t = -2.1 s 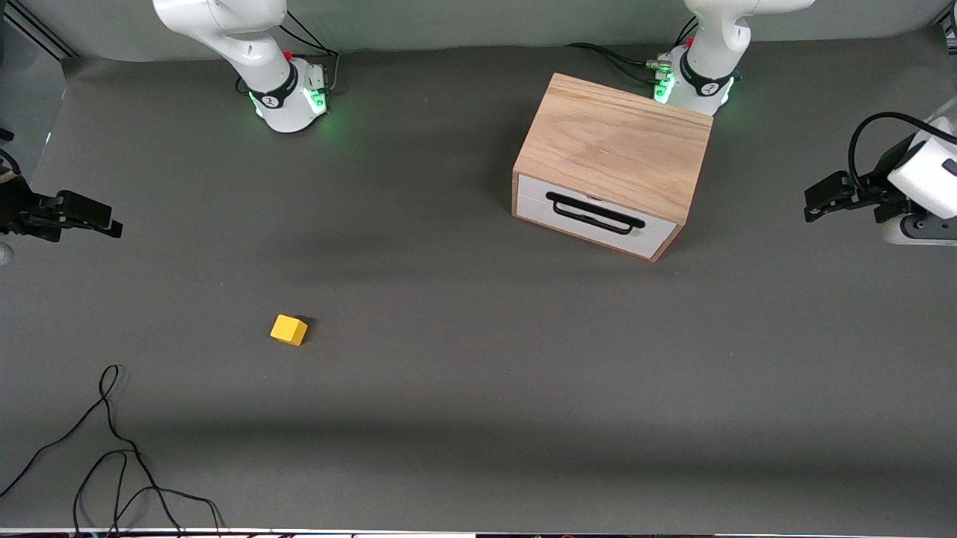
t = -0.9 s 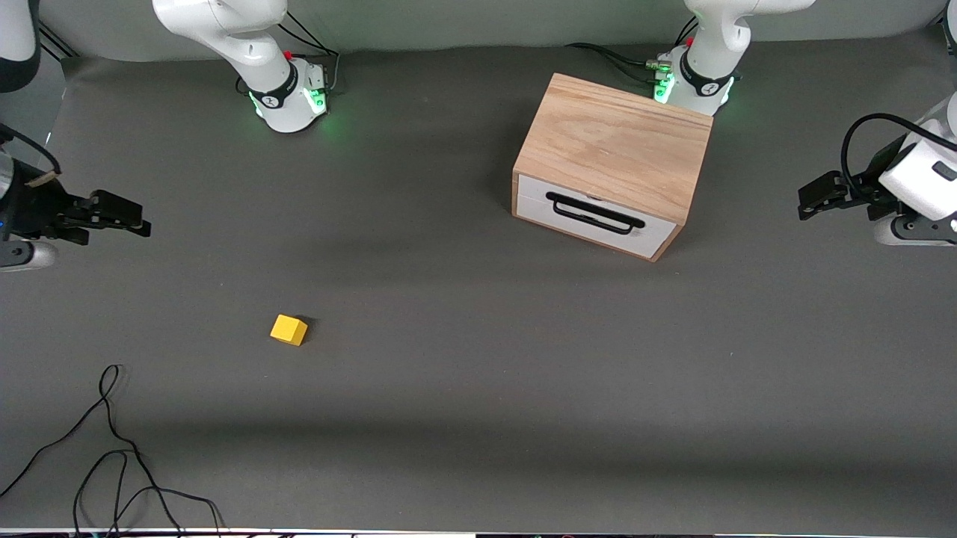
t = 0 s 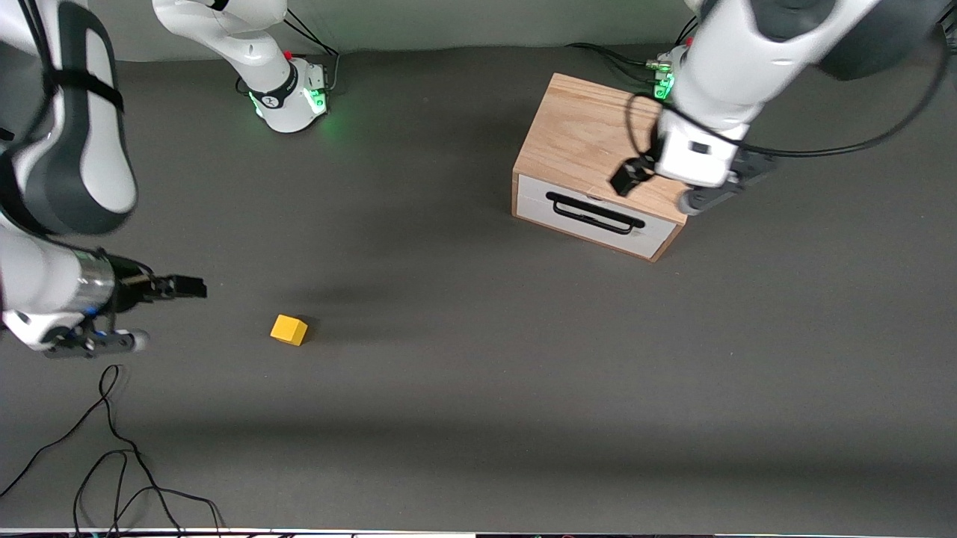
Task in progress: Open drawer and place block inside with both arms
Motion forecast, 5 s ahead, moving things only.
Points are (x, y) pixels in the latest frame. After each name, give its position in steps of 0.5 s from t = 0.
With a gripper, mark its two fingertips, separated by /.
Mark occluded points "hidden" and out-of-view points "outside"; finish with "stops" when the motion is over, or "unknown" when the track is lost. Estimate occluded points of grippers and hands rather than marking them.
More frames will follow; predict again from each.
white-fronted wooden drawer with black handle: (604, 188) (604, 188) (604, 188) (604, 188) (604, 188) (604, 188) (604, 188) (604, 188) (603, 191) (599, 201) (593, 215)
robot's left gripper: (623, 191)/(672, 164) (563, 176)/(603, 141) (571, 189)/(605, 149) (585, 225)/(615, 185) (584, 250)/(609, 211) (580, 255)/(601, 216) (577, 255)/(597, 217) (575, 257)/(595, 220) (572, 262)/(592, 225) (565, 279)/(585, 241) (559, 299)/(578, 260)
robot's right gripper: (155, 298)/(204, 293) (207, 321)/(250, 321) (230, 332)/(272, 334) (254, 329)/(292, 335) (281, 326)/(317, 335) (271, 328)/(307, 338) (269, 328)/(306, 338) (266, 327)/(305, 331) (270, 325)/(309, 325) (279, 328)/(305, 328) (277, 332)/(300, 331)

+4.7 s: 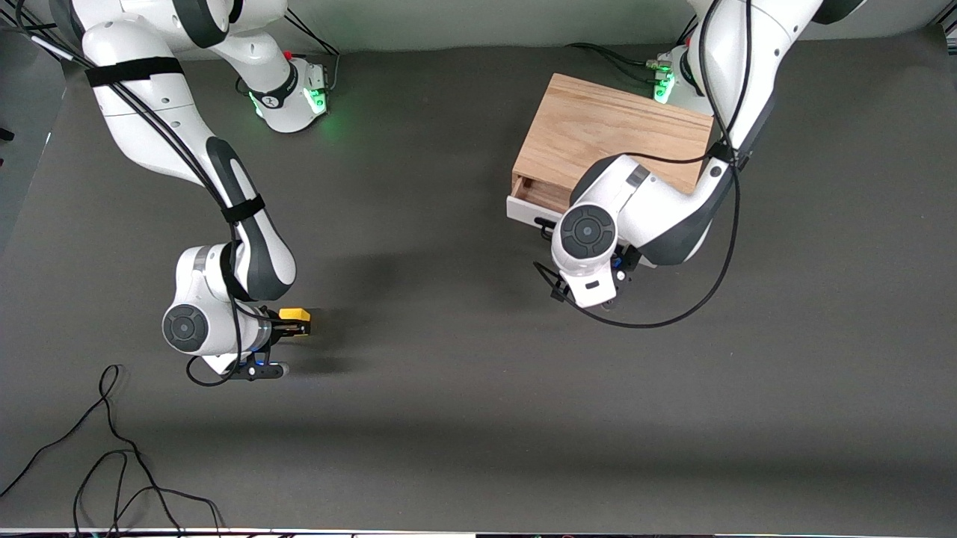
yellow block: (295, 321) (271, 320) (248, 317) (237, 304) (234, 296) (296, 297) (381, 290) (445, 268) (508, 246) (543, 226) (545, 227)
white-fronted wooden drawer with black handle: (597, 206) (591, 220) (586, 234) (583, 241) stops
robot's left gripper: (563, 286)/(582, 248) (556, 306)/(574, 268) (554, 319)/(571, 280) (552, 335)/(569, 296) (611, 332)/(635, 290) (735, 268)/(782, 237) (812, 220)/(874, 211) (815, 209)/(880, 204) (827, 214)/(893, 210) (821, 214)/(888, 212) (809, 215)/(876, 215)
robot's right gripper: (281, 328)/(303, 328) (269, 333)/(293, 333) (228, 324)/(255, 324) (206, 303)/(234, 302) (214, 303)/(242, 302) (268, 304)/(297, 307) (372, 293)/(399, 302) (464, 240)/(491, 247) (508, 235)/(534, 243) (530, 221)/(555, 228) (532, 221)/(556, 228)

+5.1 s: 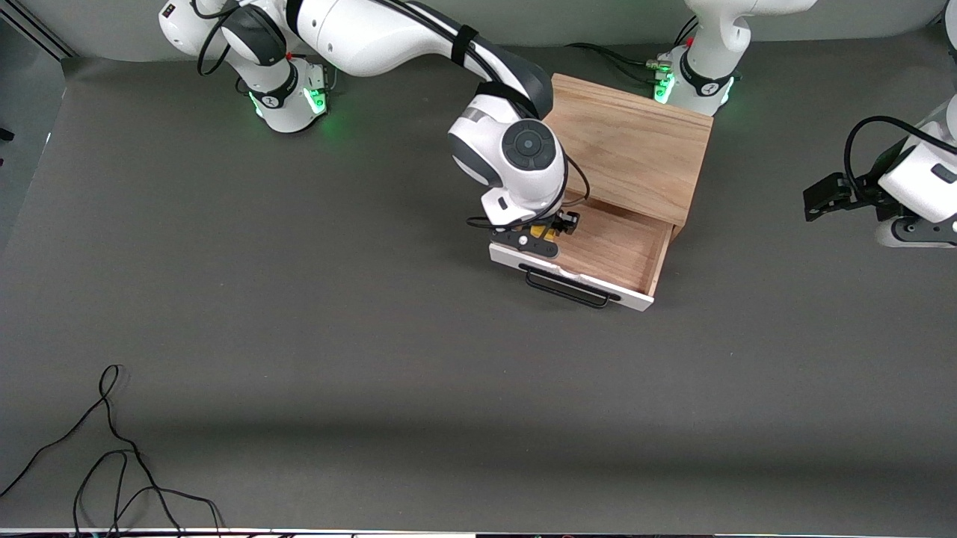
robot's right gripper: (529, 223)/(557, 231) (526, 226)/(561, 236) (486, 199)/(530, 211) (265, 211)/(318, 216) (118, 250)/(172, 251) (107, 263)/(161, 263) (91, 265)/(147, 263) (72, 258)/(125, 258) (70, 238)/(121, 238) (90, 231)/(142, 229) (89, 231)/(141, 229)

